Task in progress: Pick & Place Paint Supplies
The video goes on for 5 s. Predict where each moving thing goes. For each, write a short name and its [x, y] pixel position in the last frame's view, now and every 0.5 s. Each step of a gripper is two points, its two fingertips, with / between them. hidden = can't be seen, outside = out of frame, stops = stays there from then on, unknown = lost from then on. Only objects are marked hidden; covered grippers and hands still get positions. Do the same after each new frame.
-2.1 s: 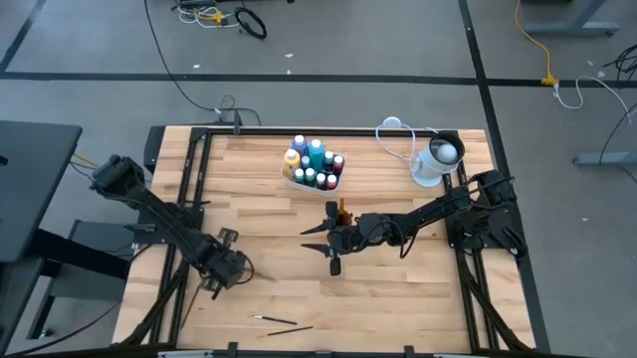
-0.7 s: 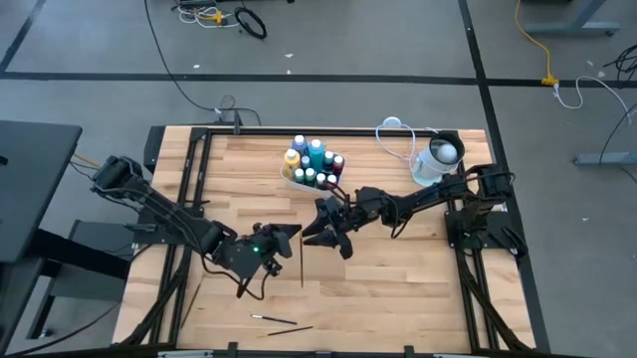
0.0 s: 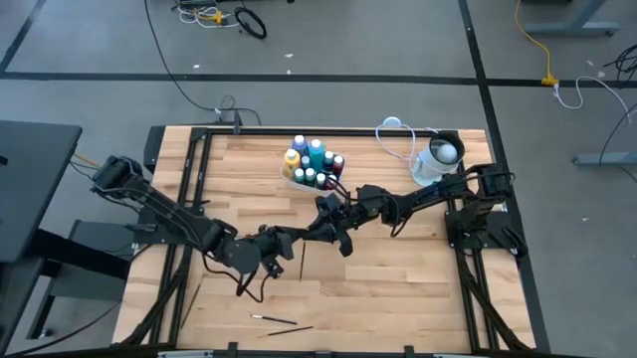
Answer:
thin brown paintbrush: [303, 255] [310, 251] [323, 234] [338, 209] stops
robot's left gripper: [306, 230]/[306, 230] [307, 230]/[306, 230] [293, 208]/[294, 211] [263, 221]/[263, 225] [261, 226]/[261, 230] [250, 233]/[251, 237] [213, 268]/[220, 272] [204, 269]/[211, 272] [199, 278]/[205, 281] [204, 278]/[206, 280] [218, 272]/[218, 273]
robot's right gripper: [302, 238]/[301, 235] [305, 241]/[305, 241] [326, 232]/[326, 231] [341, 195]/[341, 195] [334, 210]/[334, 207] [329, 210]/[329, 202] [329, 210]/[329, 200] [329, 210]/[329, 201] [329, 210]/[328, 200] stops

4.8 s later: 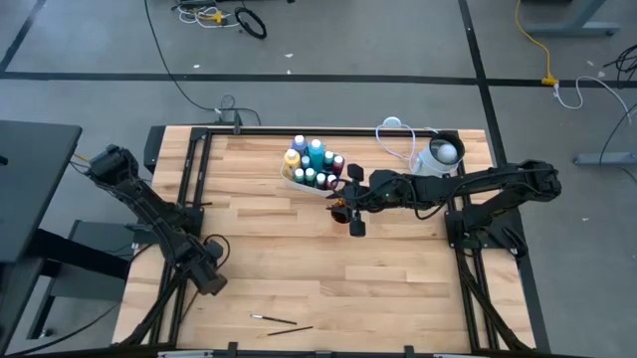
thin olive-brown paintbrush: [190, 306] hidden hidden hidden hidden [297, 229] [286, 228] [282, 231] [281, 229] [278, 223] hidden
robot's left gripper: [208, 276]/[208, 276] [244, 264]/[244, 264] [278, 231]/[278, 231] [304, 212]/[304, 212] [315, 199]/[315, 199] [314, 205]/[314, 206] [288, 199]/[293, 206] [298, 209]/[304, 216] [297, 208]/[301, 212] [301, 204]/[301, 204] [285, 185]/[286, 185]
robot's right gripper: [326, 208]/[326, 198] [325, 207]/[325, 197] [322, 204]/[322, 194] [310, 218]/[308, 208] stops

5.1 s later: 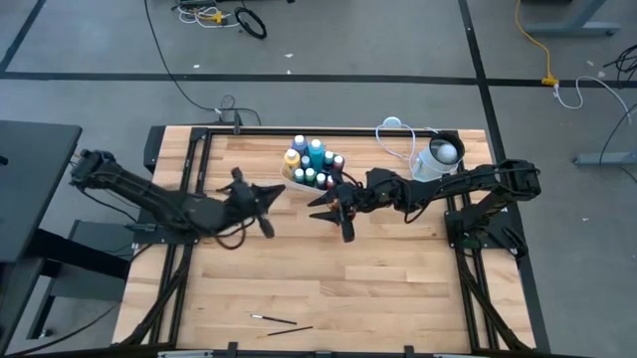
robot's left gripper: [285, 186]/[285, 186] [307, 198]/[307, 198] [312, 200]/[312, 200] [313, 193]/[313, 193] [314, 192]/[314, 192] [310, 190]/[312, 196] [302, 202]/[306, 211] [299, 216]/[302, 224] [291, 254]/[291, 261] [274, 287]/[272, 296] [261, 308]/[260, 316]
robot's right gripper: [310, 216]/[308, 206] [310, 215]/[307, 205] [309, 214]/[307, 204] [308, 203]/[308, 193] [309, 197]/[308, 196] [312, 198]/[312, 197] [346, 201]/[346, 201] [348, 206]/[348, 205] [351, 217]/[351, 214] [349, 219]/[349, 209] [350, 224]/[350, 216]

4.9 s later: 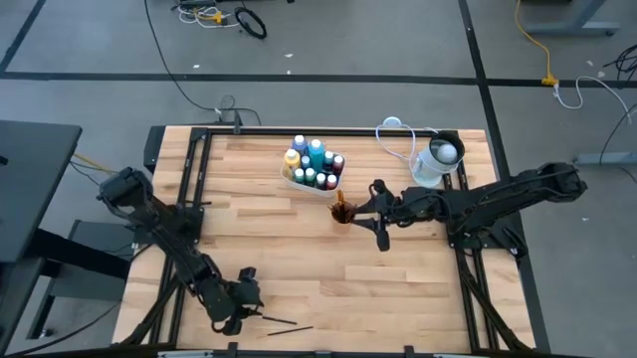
black paintbrush with silver ferrule: [274, 319] [274, 319] [274, 319] [274, 319] [275, 320] [287, 311] [317, 283] [346, 256] [356, 243] [358, 235] [357, 227]
robot's left gripper: [264, 306]/[262, 314] [254, 311]/[253, 319] [253, 311]/[252, 319] [253, 312]/[252, 320] [250, 316]/[249, 317] [266, 301]/[266, 302] [294, 270]/[294, 271] [330, 243]/[330, 243] [342, 231]/[342, 231] [345, 224]/[345, 223] [345, 223]/[344, 223]
robot's right gripper: [349, 221]/[349, 213] [350, 231]/[350, 224] [350, 231]/[350, 224] [350, 231]/[350, 224] [350, 231]/[350, 224] [354, 244]/[351, 237] [353, 245]/[351, 238] [353, 248]/[350, 236] [351, 240]/[348, 229] [349, 233]/[348, 226] [348, 226]/[348, 225]

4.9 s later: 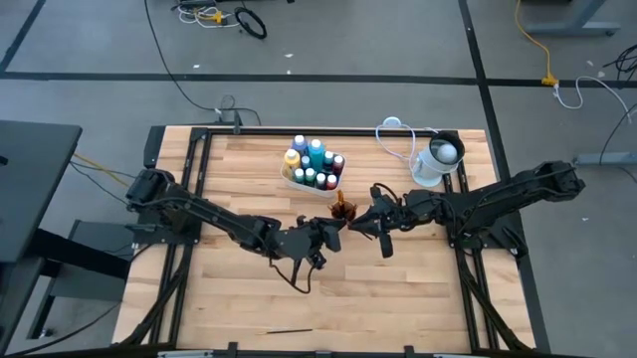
black paintbrush with silver ferrule: [358, 230] [349, 215] [340, 211] stops
dark paintbrush with gold tip: [285, 331] [285, 331] [285, 331] [285, 331] [285, 331] [285, 331] [285, 331] [289, 320] [295, 307] [301, 293] [312, 285]
robot's left gripper: [345, 222]/[344, 222] [342, 231]/[341, 232] [311, 243]/[311, 247] [298, 273]/[297, 277] [283, 304]/[282, 307] [266, 328]/[266, 335] [266, 333]/[264, 342] [263, 325]/[261, 335] [262, 318]/[261, 321] [274, 300]/[274, 300] [283, 277]/[283, 277]
robot's right gripper: [348, 226]/[348, 225] [346, 215]/[346, 213] [335, 206]/[335, 205] [329, 209]/[330, 206] [329, 211]/[330, 204] [328, 213]/[330, 205] [329, 213]/[330, 205] [328, 213]/[330, 205] [328, 216]/[329, 208] [328, 227]/[328, 219] [326, 250]/[324, 243]

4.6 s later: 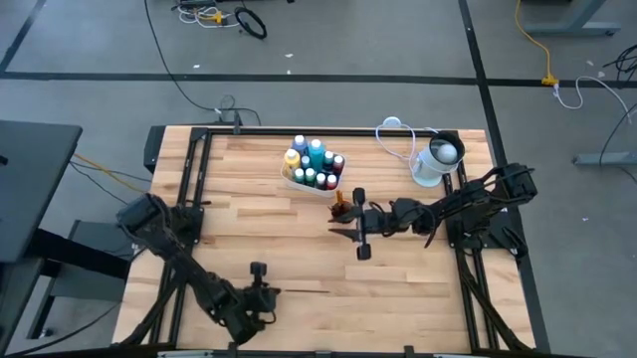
dark paintbrush with gold tip: [303, 290] [315, 284] [326, 277] [338, 271] [342, 262] [345, 255] [345, 255] hidden [345, 212] stops
robot's left gripper: [278, 292]/[278, 292] [286, 272]/[286, 272] [310, 265]/[310, 265] [317, 257]/[317, 257] [322, 248]/[322, 248] [324, 250]/[323, 250] [326, 250]/[325, 252] [311, 226]/[314, 232] [294, 235]/[294, 243] [285, 212]/[284, 220] [284, 208]/[284, 216]
robot's right gripper: [329, 229]/[328, 221] [323, 251]/[321, 244] [324, 256]/[322, 246] [327, 268]/[325, 257] [327, 266]/[325, 257] [326, 257]/[326, 256] [326, 257]/[326, 257] [333, 242]/[333, 242] [339, 209]/[339, 208] [335, 200]/[335, 199] [333, 205]/[334, 198]

